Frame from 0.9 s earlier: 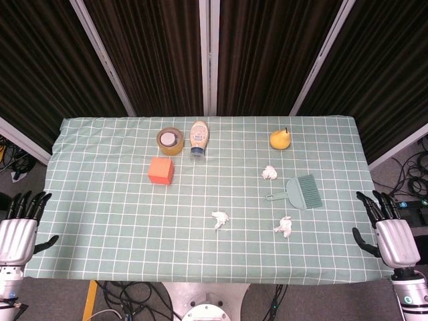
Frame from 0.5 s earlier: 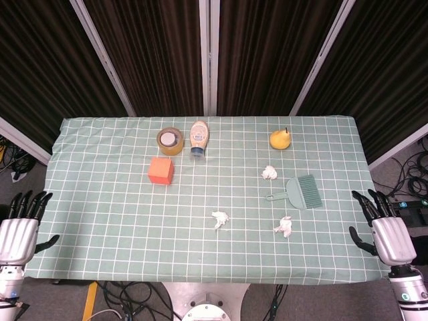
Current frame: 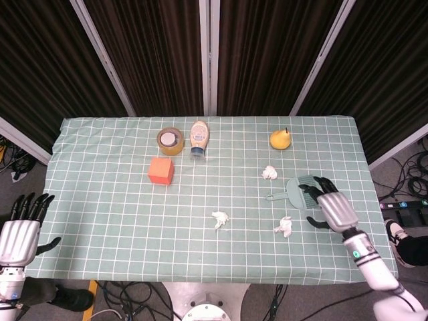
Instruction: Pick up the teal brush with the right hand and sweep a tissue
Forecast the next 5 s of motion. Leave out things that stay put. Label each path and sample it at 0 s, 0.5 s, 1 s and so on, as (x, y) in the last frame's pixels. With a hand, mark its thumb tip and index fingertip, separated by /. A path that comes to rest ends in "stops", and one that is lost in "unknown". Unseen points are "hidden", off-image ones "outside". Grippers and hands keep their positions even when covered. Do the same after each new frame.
teal brush: (299, 193) (299, 193) (299, 192) (299, 188) (290, 176) (263, 175) (228, 196) (233, 195) (289, 209) (281, 213) (249, 207)
crumpled white tissue: (270, 173) (270, 173) (270, 173) (270, 173) (270, 173) hidden (217, 205) (213, 206) stops
crumpled white tissue: (284, 227) (284, 227) (284, 227) (284, 227) (284, 227) (284, 227) (284, 227) (284, 227) (284, 227) (272, 223) (246, 219)
right robot hand: (308, 217)/(299, 186) (283, 200)/(277, 186) (279, 201)/(274, 189) (280, 194)/(275, 184) (274, 176)/(271, 166) (247, 174)/(243, 165) (218, 193)/(214, 184) (223, 196)/(220, 187) (278, 207)/(277, 198) (271, 210)/(270, 202) (237, 206)/(236, 197)

